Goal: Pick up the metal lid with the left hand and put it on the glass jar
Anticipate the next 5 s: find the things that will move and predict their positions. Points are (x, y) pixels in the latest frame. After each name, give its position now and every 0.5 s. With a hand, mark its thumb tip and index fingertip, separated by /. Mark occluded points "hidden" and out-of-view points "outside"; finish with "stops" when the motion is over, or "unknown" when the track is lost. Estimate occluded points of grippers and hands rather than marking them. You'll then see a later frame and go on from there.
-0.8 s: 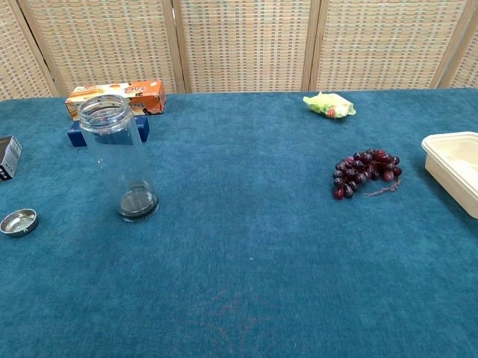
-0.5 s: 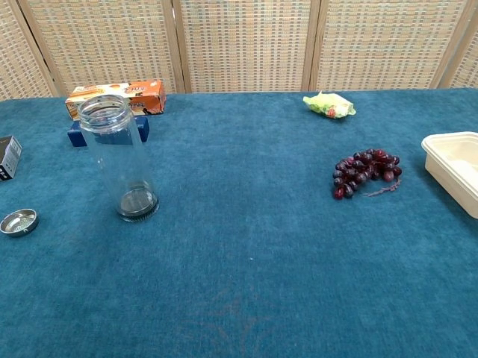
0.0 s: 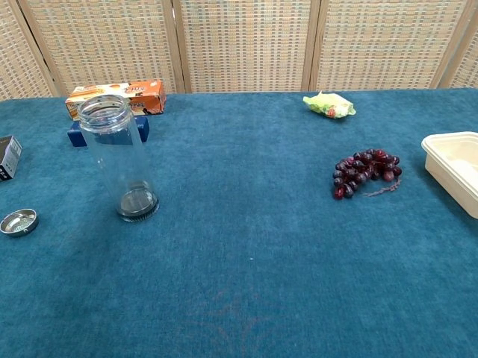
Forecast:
round metal strainer lid: (19, 223) (19, 223) (19, 223) (19, 223) (19, 223) (16, 218) (15, 165) (42, 100) (97, 76) (115, 94) (101, 100)
left robot hand: outside outside (7, 222)/(15, 211) (9, 220)/(15, 212) (13, 217)/(15, 213) (10, 211)/(10, 209) (6, 156)/(9, 154) (32, 87)/(37, 86) (92, 60)/(95, 59) (107, 83)/(110, 81) (102, 88)/(105, 86)

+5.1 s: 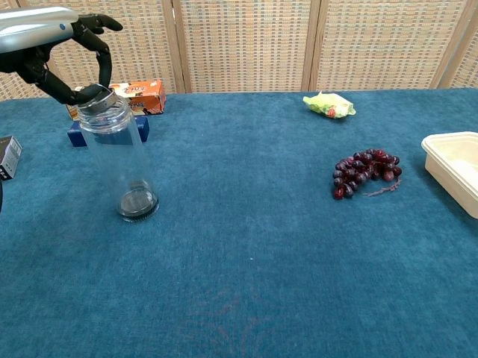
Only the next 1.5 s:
round metal strainer lid: (96, 101) (101, 106) (104, 112) (104, 112)
left robot hand: (100, 89)/(104, 87) (96, 92)/(124, 54) (87, 95)/(114, 7) outside

